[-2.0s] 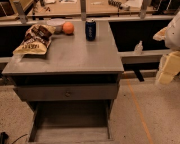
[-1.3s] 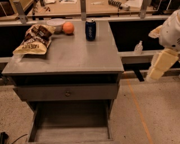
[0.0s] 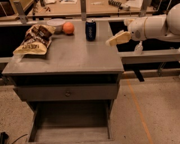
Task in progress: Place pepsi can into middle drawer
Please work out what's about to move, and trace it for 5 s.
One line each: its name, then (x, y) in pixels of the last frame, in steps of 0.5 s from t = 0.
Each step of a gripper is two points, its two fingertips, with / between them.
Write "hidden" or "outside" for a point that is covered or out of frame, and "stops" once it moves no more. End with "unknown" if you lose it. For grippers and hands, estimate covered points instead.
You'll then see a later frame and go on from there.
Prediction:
blue pepsi can: (91, 30) (91, 30) (91, 30) (91, 30) (91, 30) (91, 30) (91, 30) (91, 30) (89, 30) (88, 29) (87, 28)
white gripper with yellow fingers: (107, 43)/(125, 22) (104, 43)/(123, 22) (100, 40)/(119, 21) (94, 37)/(113, 20) (92, 35)/(110, 20) (91, 34)/(108, 20) (88, 32)/(105, 19) (84, 31)/(97, 19) (83, 30)/(91, 21) (83, 28)/(88, 21) (82, 27)/(87, 20)

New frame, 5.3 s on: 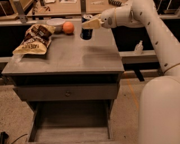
blue pepsi can: (87, 27) (86, 27) (85, 24) (83, 27) (79, 45) (74, 65) (71, 77) (68, 86) (65, 94) (65, 104) (69, 113)
white gripper with yellow fingers: (82, 26)/(87, 19) (81, 26)/(86, 19) (79, 22)/(85, 16) (77, 24)/(83, 18) (72, 42)/(80, 36) (67, 64)/(76, 56) (62, 76)/(73, 68) (60, 85)/(70, 76) (57, 94)/(67, 85) (57, 105)/(66, 95) (61, 115)/(70, 104)

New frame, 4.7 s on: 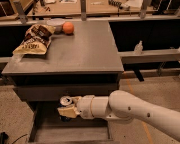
blue pepsi can: (66, 109) (69, 113) (70, 111) (70, 115) (70, 120) (70, 124) (72, 128) (72, 130) (70, 132) stops
white gripper with yellow fingers: (58, 110)/(67, 99) (61, 115)/(70, 104) (62, 114)/(71, 103) (62, 118)/(71, 107) (63, 122)/(71, 112) (63, 126)/(71, 116) (65, 130)/(73, 120) (65, 132)/(76, 118) (65, 136)/(83, 111) (72, 129)/(91, 105) (85, 125)/(102, 103)

